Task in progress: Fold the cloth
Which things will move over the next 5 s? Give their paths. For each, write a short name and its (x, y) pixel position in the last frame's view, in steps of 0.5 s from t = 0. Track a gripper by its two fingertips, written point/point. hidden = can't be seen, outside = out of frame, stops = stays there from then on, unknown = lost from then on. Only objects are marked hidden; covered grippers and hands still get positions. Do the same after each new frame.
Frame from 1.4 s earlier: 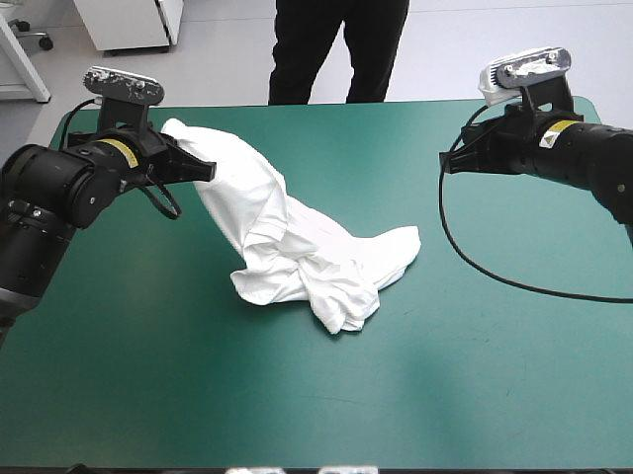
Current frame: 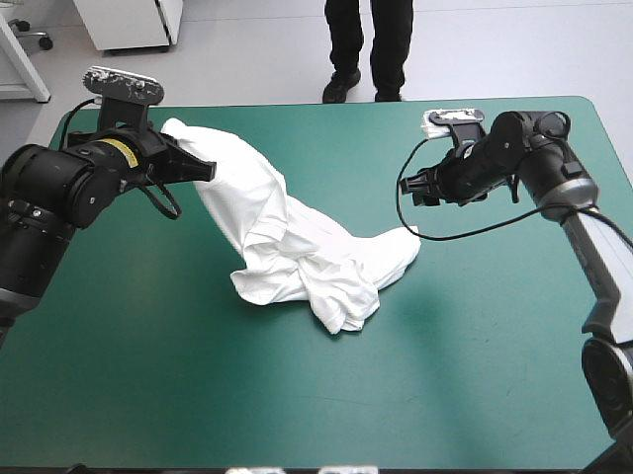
white cloth shirt: (295, 232) (295, 227) (295, 222) (295, 203) (296, 166) (300, 187) (308, 296) (335, 349) (338, 348) stops
left gripper: (170, 136)/(176, 139) (168, 136)/(174, 139) (166, 136)/(172, 139) (143, 115)/(150, 118) (91, 75)/(99, 78) (78, 108)/(87, 113) (127, 210)/(134, 215) (183, 262)/(191, 264) (186, 272)/(205, 265) (187, 278)/(215, 265) (183, 271)/(209, 256)
right gripper: (415, 203)/(439, 197) (418, 205)/(435, 200) (421, 207)/(431, 204) (441, 170)/(447, 166) (490, 80)/(494, 72) (513, 94)/(518, 84) (482, 243)/(487, 236) (460, 272)/(467, 266) (446, 268)/(463, 258) (440, 266)/(463, 250) (467, 275)/(478, 248)

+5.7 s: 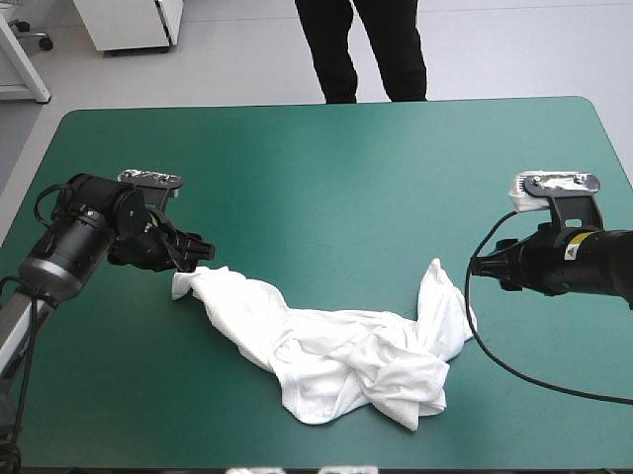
white cloth shirt: (340, 347) (340, 347) (340, 347) (340, 347) (337, 339) (333, 330) (329, 320) (318, 209) (307, 139) (294, 136) (319, 233)
left gripper: (178, 262)/(202, 244) (159, 294)/(205, 296) (191, 296)/(205, 297) (198, 296)/(205, 297) (194, 284)/(200, 285) (188, 269)/(195, 269) (183, 254)/(189, 253) (134, 124)/(141, 126) (82, 34)/(91, 38) (26, 9)/(36, 13) (120, 129)/(127, 132)
right gripper: (505, 287)/(500, 244) (505, 287)/(500, 244) (500, 287)/(496, 243) (478, 315)/(474, 277) (464, 306)/(463, 278) (454, 283)/(456, 267) (443, 261)/(448, 256) (495, 137)/(499, 130) (538, 62)/(542, 54) (566, 68)/(571, 57) (510, 160)/(515, 152)

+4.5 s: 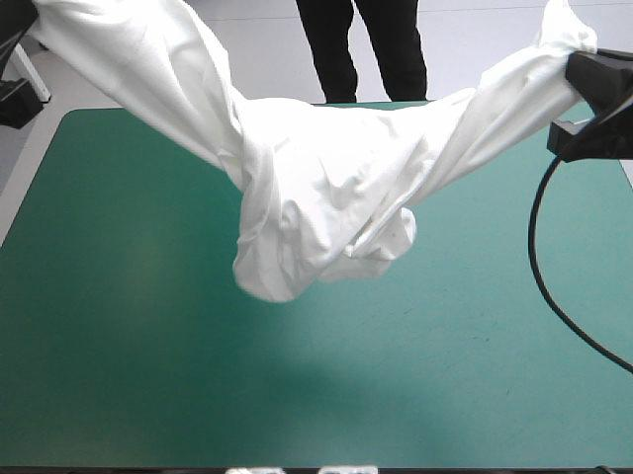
white cloth shirt: (294, 136) (320, 234) (336, 295) stops
left gripper: (26, 9)/(36, 13) (121, 130)/(128, 133) (182, 213)/(193, 211) (190, 236)/(214, 223) (199, 259)/(229, 239) (210, 282)/(238, 259) (221, 306)/(247, 279) (239, 350)/(265, 322) (254, 377)/(286, 357) (265, 375)/(286, 367) (272, 375)/(279, 372)
right gripper: (567, 68)/(572, 57) (510, 161)/(515, 153) (471, 224)/(479, 216) (460, 238)/(479, 227) (465, 245)/(483, 227) (483, 246)/(492, 219) (500, 247)/(501, 210) (510, 248)/(506, 206) (511, 251)/(507, 209) (511, 254)/(507, 211) (500, 253)/(499, 215)

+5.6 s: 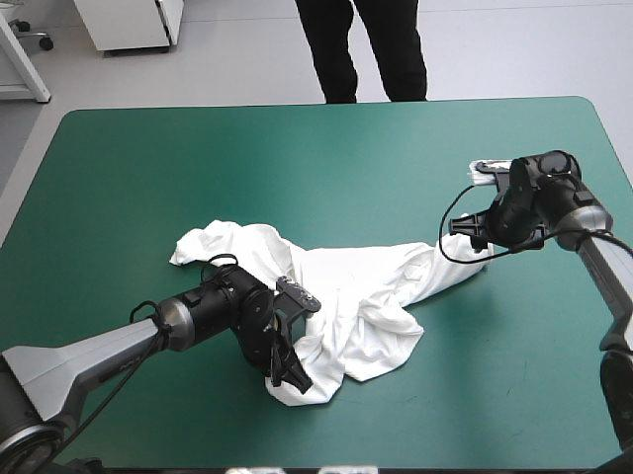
white cloth shirt: (338, 296) (338, 296) (343, 289) (368, 245) (363, 216) (357, 187) (359, 190) (372, 252) (378, 284) (377, 288) (376, 293)
left gripper: (273, 375)/(280, 372) (274, 376)/(281, 373) (268, 350)/(274, 347) (224, 197)/(231, 195) outside outside outside (166, 164)/(173, 165) (174, 171)/(186, 169) (189, 184)/(210, 178) (204, 198)/(234, 187)
right gripper: (475, 249)/(480, 221) (471, 253)/(476, 239) (475, 244)/(480, 240) (515, 166)/(520, 160) outside outside outside (518, 168)/(523, 161) (508, 173)/(516, 165) (488, 182)/(503, 171) (469, 191)/(490, 178)

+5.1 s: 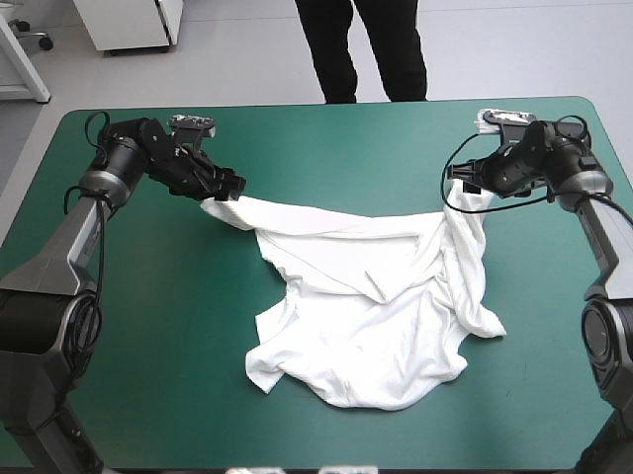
white cloth shirt: (376, 293) (376, 293) (376, 293) (376, 293) (376, 293) (376, 293) (376, 293) (376, 293) (373, 278) (354, 227) (316, 159)
left gripper: (206, 199)/(236, 188) (201, 265)/(228, 240) (196, 330)/(220, 293) (251, 385)/(278, 353) (264, 389)/(290, 367) (267, 387)/(284, 376) (270, 386)/(278, 382) (270, 386)/(278, 382) (260, 337)/(267, 333) (208, 202)/(214, 201) (109, 59)/(116, 63)
right gripper: (467, 192)/(489, 179) (497, 194)/(508, 166) (527, 195)/(527, 154) (533, 197)/(533, 154) (526, 197)/(527, 155) (492, 254)/(502, 222) (464, 305)/(485, 285) (464, 319)/(489, 312) (472, 295)/(479, 291) (494, 209)/(500, 203) (531, 76)/(537, 67)

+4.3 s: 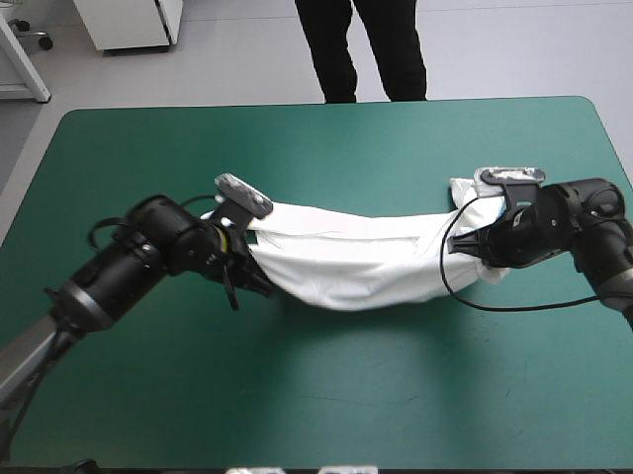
white cloth shirt: (368, 251) (329, 183) (314, 148) (336, 166) (366, 256) (354, 277) (352, 286) stops
left gripper: (243, 253)/(249, 250) (144, 110)/(151, 112) (83, 23)/(91, 28) outside (173, 86)/(180, 89) (208, 132)/(214, 133) (217, 156)/(233, 151) (198, 167)/(229, 149) (169, 197)/(196, 172) (166, 298)/(189, 264) (187, 365)/(224, 341)
right gripper: (481, 256)/(487, 251) (518, 123)/(523, 115) (541, 42)/(546, 33) outside (526, 51)/(532, 43) (458, 122)/(463, 117) (444, 161)/(456, 155) (453, 167)/(469, 147) (486, 168)/(486, 132) (515, 178)/(514, 133) (506, 204)/(505, 164)

